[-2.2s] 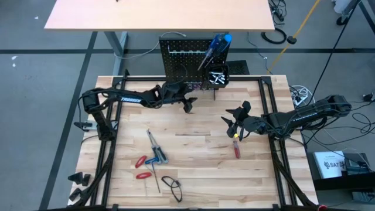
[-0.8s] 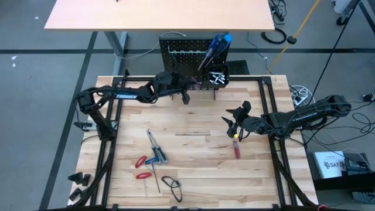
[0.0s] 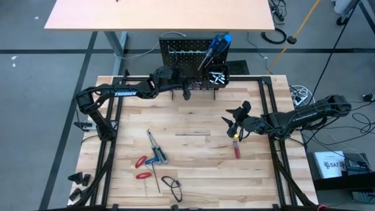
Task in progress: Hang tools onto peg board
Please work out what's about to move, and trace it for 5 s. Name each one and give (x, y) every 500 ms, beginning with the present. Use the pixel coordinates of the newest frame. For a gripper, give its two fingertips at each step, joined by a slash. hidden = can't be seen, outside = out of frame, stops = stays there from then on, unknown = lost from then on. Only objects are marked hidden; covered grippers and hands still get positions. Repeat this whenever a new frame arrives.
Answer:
robot's left gripper: (197, 79)/(197, 79) (187, 86)/(187, 86) (195, 90)/(195, 90) (196, 81)/(196, 81) (197, 80)/(197, 80) (197, 81)/(197, 81) (197, 80)/(197, 80) (197, 84)/(197, 84) (197, 92)/(197, 92) (197, 106)/(197, 106) (189, 120)/(189, 120)
robot's right gripper: (222, 117)/(226, 111) (222, 117)/(226, 111) (222, 117)/(226, 111) (222, 117)/(226, 111) (222, 117)/(226, 110) (222, 117)/(226, 110) (222, 117)/(226, 110) (222, 117)/(226, 110) (222, 117)/(226, 110) (223, 117)/(226, 111) (223, 133)/(220, 127)

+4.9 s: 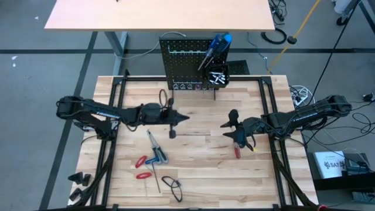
red-handled screwdriver: (236, 147) (236, 147) (236, 147) (236, 147) (236, 147) (236, 147) (228, 147) (213, 147) (196, 139) (192, 130) (191, 129)
robot's left gripper: (189, 118)/(189, 118) (189, 120)/(189, 120) (189, 118)/(189, 118) (189, 119)/(189, 119) (189, 119)/(189, 119) (189, 121)/(189, 121) (189, 121)/(189, 122) (184, 125)/(183, 130) (174, 121)/(173, 127) (182, 122)/(180, 134) (194, 125)/(192, 137)
robot's right gripper: (222, 134)/(220, 127) (225, 125)/(222, 118) (228, 126)/(226, 119) (235, 126)/(230, 121) (239, 128)/(233, 125) (237, 134)/(230, 133) (235, 139)/(232, 138) (221, 144)/(221, 144) (195, 140)/(195, 140) (192, 131)/(192, 130) (190, 130)/(190, 130)

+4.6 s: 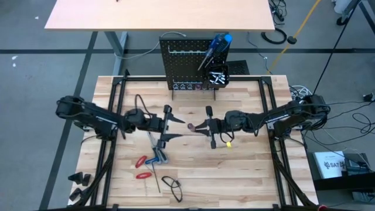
red-handled screwdriver: (192, 128) (191, 129) (190, 129) (190, 127) (181, 93) (187, 83) stops
robot's left gripper: (184, 123)/(182, 135) (194, 125)/(192, 137) (194, 128)/(193, 132) (193, 124)/(193, 128) (183, 89)/(184, 93) (189, 77)/(191, 81) stops
robot's right gripper: (191, 130)/(191, 130) (190, 130)/(190, 130) (190, 130)/(190, 130) (193, 132)/(193, 126) (211, 120)/(213, 112) stops

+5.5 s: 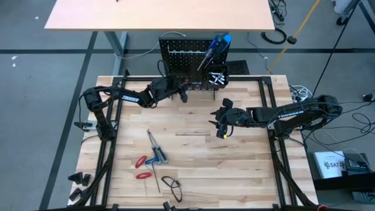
gray and black screwdriver: (159, 149) (159, 149) (159, 149) (159, 149) (159, 149) (159, 149) (159, 149) (159, 149) (160, 148) (163, 142) (172, 132)
robot's left gripper: (188, 79)/(192, 83) (189, 79)/(193, 86) (184, 87)/(188, 93) (170, 113)/(171, 121) (159, 140)/(158, 147) (158, 146)/(154, 154) (154, 147)/(149, 155) (150, 142)/(145, 150) (152, 140)/(147, 146) (152, 141)/(149, 143) (147, 141)/(146, 141)
robot's right gripper: (209, 121)/(210, 114) (209, 121)/(210, 114) (209, 121)/(210, 114) (208, 123)/(210, 116) (206, 121)/(207, 115) (203, 125)/(204, 119) (199, 128)/(201, 122) (197, 130)/(198, 124) stops

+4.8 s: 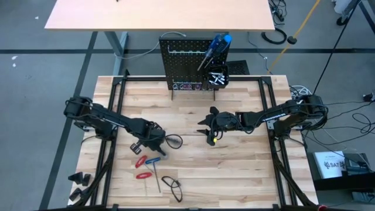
gray and black screwdriver: (158, 149) (163, 147) (171, 118) (168, 96) (168, 80) (171, 74) (174, 73) (176, 74) (178, 76) (180, 77) (182, 82)
gray and black screwdriver: (166, 139) (173, 131) stops
robot's left gripper: (150, 142)/(149, 142) (157, 142)/(156, 143) (175, 118)/(175, 119) (168, 92)/(169, 93) (172, 84)/(172, 85) (178, 79)/(178, 80) (181, 80)/(181, 80) (180, 81)/(181, 81) (182, 82)/(183, 83) (183, 84)/(184, 84) (184, 86)/(186, 88)

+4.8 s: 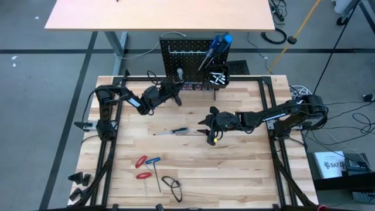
gray and black screwdriver: (181, 78) (182, 88) (182, 85) stops
gray and black screwdriver: (173, 131) (173, 131) (173, 131) (173, 131) (173, 131) (173, 131) (173, 131) (173, 131) (175, 130) (182, 125) (185, 123)
robot's left gripper: (184, 85)/(184, 86) (182, 87)/(185, 90) (179, 92)/(182, 96) (176, 114)/(176, 119) (170, 129)/(170, 134) (167, 128)/(167, 133) (166, 130)/(167, 135) (167, 133)/(168, 135) (170, 132)/(170, 132) (179, 129)/(179, 129) (181, 125)/(181, 125)
robot's right gripper: (197, 130)/(198, 124) (197, 130)/(198, 124) (197, 130)/(198, 124) (197, 130)/(198, 124) (197, 130)/(198, 124) (197, 130)/(198, 124) (197, 130)/(198, 124) (197, 130)/(198, 124) (197, 130)/(198, 124) (196, 129)/(196, 124) (195, 118)/(195, 118)

